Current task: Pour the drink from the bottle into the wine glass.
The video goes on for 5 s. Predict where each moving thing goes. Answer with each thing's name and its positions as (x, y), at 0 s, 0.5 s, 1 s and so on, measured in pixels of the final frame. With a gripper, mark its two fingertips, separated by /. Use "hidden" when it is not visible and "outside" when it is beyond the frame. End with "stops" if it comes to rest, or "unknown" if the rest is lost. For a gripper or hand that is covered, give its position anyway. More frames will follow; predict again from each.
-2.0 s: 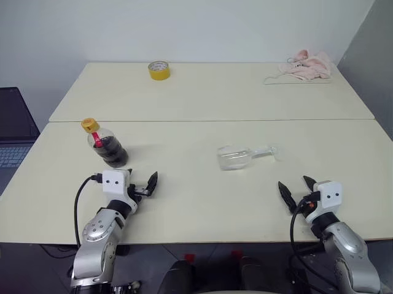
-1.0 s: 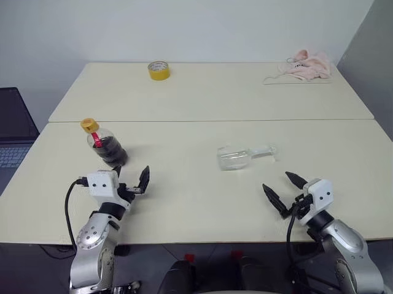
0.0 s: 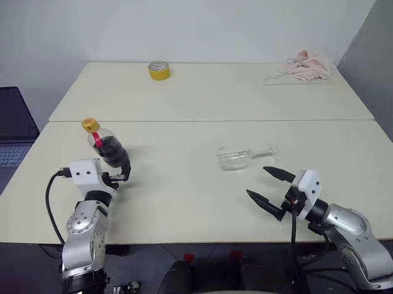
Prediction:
bottle of dark drink: (106, 145) (106, 145) (106, 145) (107, 143) (134, 136) (154, 141) (158, 142) (162, 145) (166, 146) (171, 145) (175, 141)
yellow bottle cap: (90, 125) (90, 125) (90, 125) (91, 124) (122, 115) (146, 121) (150, 122) (157, 123) (162, 124) (169, 123) (175, 120)
left gripper: (97, 158)/(125, 153) (97, 150)/(125, 149) (99, 149)/(125, 148) (102, 148)/(123, 146) (128, 140)/(149, 142) (148, 144)/(168, 148) (151, 145)/(172, 148) (155, 146)/(174, 150) (158, 146)/(177, 150) (164, 145)/(182, 150) (167, 142)/(183, 148)
right gripper: (246, 190)/(263, 167) (239, 186)/(254, 161) (233, 188)/(246, 162) (229, 187)/(241, 160) (228, 178)/(242, 149) (219, 148)/(238, 123) (205, 140)/(224, 117) (184, 133)/(204, 112) (165, 129)/(188, 112) (163, 129)/(185, 110) (172, 136)/(192, 116)

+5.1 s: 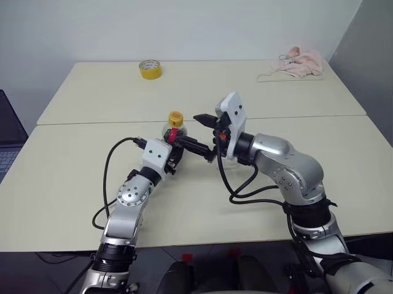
bottle of dark drink: (175, 140) (174, 144) (173, 148) (173, 149) (173, 149) (181, 150) (175, 152) (171, 151) (169, 150) (171, 151) (174, 152)
yellow bottle cap: (176, 119) (172, 123) (171, 126) (171, 127) (171, 127) (177, 132) (169, 136) (164, 136) (163, 135) (165, 135) (169, 137)
left gripper: (167, 142)/(184, 148) (167, 146)/(185, 151) (166, 149)/(183, 154) (165, 150)/(183, 155) (165, 150)/(183, 155) (175, 146)/(194, 152) (169, 150)/(188, 155) (165, 150)/(184, 155) (162, 149)/(181, 154) (165, 150)/(183, 155) (169, 151)/(187, 156)
right gripper: (174, 138)/(193, 117) (165, 132)/(186, 114) (158, 131)/(180, 114) (155, 131)/(178, 115) (162, 126)/(171, 119) (170, 136)/(174, 124) (154, 139)/(166, 117) (154, 136)/(172, 116) (156, 139)/(174, 121) (159, 139)/(172, 125) (163, 142)/(171, 129)

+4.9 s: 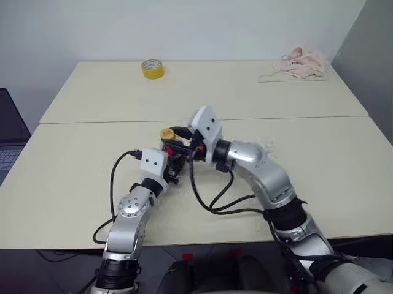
bottle of dark drink: (173, 151) (181, 156) (173, 154) (168, 156) (166, 150) (166, 150) (166, 151) (165, 150) stops
yellow bottle cap: (168, 135) (174, 144) (163, 143) (160, 140) (161, 130) (160, 131) (160, 132) (159, 131) (159, 130) stops
left gripper: (167, 150)/(185, 156) (176, 153)/(195, 159) (166, 152)/(186, 157) (161, 153)/(181, 158) (158, 147)/(178, 151) (157, 148)/(177, 152) (157, 149)/(176, 153) (156, 148)/(176, 152) (156, 148)/(175, 151) stops
right gripper: (161, 140)/(170, 128) (170, 151)/(173, 135) (151, 162)/(160, 127) (152, 140)/(171, 113) (150, 146)/(168, 117) (150, 142)/(169, 114) (152, 140)/(170, 113) (163, 136)/(180, 110) (174, 131)/(191, 107) (177, 129)/(193, 105) (154, 134)/(170, 107)

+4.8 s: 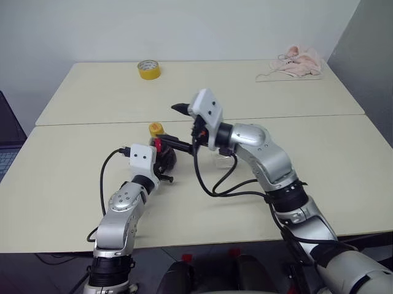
bottle of dark drink: (162, 149) (163, 149) (166, 149) (164, 148) (164, 149) (164, 149) (168, 148) (171, 152) (169, 154) (163, 153) (158, 151)
yellow bottle cap: (156, 129) (158, 130) (161, 129) (159, 129) (158, 129) (158, 129) (161, 128) (146, 136) (168, 142) (244, 147) (308, 167)
left gripper: (154, 147)/(173, 149) (154, 147)/(173, 149) (157, 146)/(176, 149) (155, 146)/(174, 149) (155, 146)/(174, 149) (155, 146)/(174, 149) (159, 143)/(178, 147) (163, 147)/(182, 152) (161, 150)/(180, 155) (154, 149)/(173, 152) (149, 148)/(168, 150)
right gripper: (156, 135)/(171, 107) (152, 134)/(167, 108) (155, 133)/(171, 107) (161, 135)/(177, 110) (157, 139)/(173, 115) (152, 135)/(162, 120) (155, 131)/(161, 120) (140, 141)/(144, 128) (162, 146)/(167, 133) (237, 148)/(246, 141) (301, 165)/(313, 162)

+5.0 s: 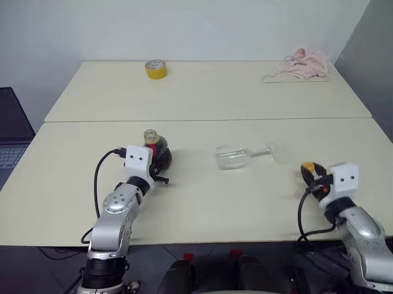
bottle of dark drink: (158, 151) (157, 150) (153, 149) (149, 147) stops
yellow bottle cap: (308, 167) (309, 176) (309, 180) (309, 180) (309, 180) (309, 180) (309, 180) hidden hidden (309, 180) (309, 180)
left gripper: (149, 148)/(168, 150) (149, 147)/(168, 149) (145, 145)/(164, 147) (140, 143)/(160, 145) (139, 143)/(160, 145) (136, 149)/(160, 148) (133, 156)/(159, 160) (148, 161)/(171, 174) (169, 160)/(188, 178) (180, 158)/(197, 177) (186, 157)/(204, 176)
right gripper: (301, 165)/(313, 162) (296, 170)/(318, 165) (263, 172)/(286, 159) (224, 172)/(242, 151) (209, 173)/(225, 149) (208, 172)/(225, 149) (213, 177)/(228, 153) (233, 183)/(249, 159) (256, 178)/(273, 154) (260, 164)/(272, 143) (258, 156)/(268, 134)

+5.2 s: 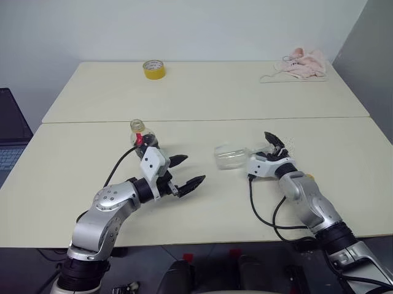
clear wine glass: (246, 157) (244, 149) (244, 137) (240, 134) (236, 141) (236, 145) stops
left gripper: (188, 156)/(206, 176) (187, 161)/(204, 180) (185, 165)/(203, 183) (186, 163)/(203, 182) (186, 162)/(203, 182) (185, 164)/(202, 183) (164, 160)/(184, 175) (143, 156)/(167, 168) (128, 149)/(154, 159) (134, 144)/(161, 154) (139, 143)/(166, 152)
right gripper: (255, 154)/(265, 132) (259, 147)/(262, 140) (250, 145)/(256, 140) (231, 152)/(242, 151) (222, 160)/(236, 158) (217, 165)/(236, 158) (222, 177)/(241, 163) (227, 189)/(245, 168) (231, 200)/(247, 173) (231, 195)/(248, 167) (231, 188)/(249, 161)

